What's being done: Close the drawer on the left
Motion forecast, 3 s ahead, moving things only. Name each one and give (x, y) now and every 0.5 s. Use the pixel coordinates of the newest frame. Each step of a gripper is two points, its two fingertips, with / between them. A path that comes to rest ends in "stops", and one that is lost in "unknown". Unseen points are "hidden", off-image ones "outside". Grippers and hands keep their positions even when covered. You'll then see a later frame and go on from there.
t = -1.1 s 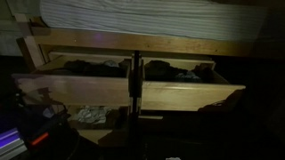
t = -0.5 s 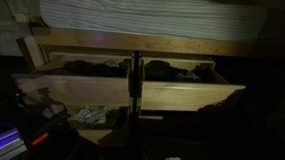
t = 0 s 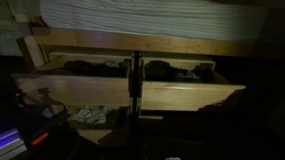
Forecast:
black two-finger robot gripper: outside (33, 34)/(53, 35) (35, 53)/(49, 57) (39, 75)/(45, 80) (54, 85)/(55, 92) (73, 89)/(70, 98) (77, 91)/(73, 101)

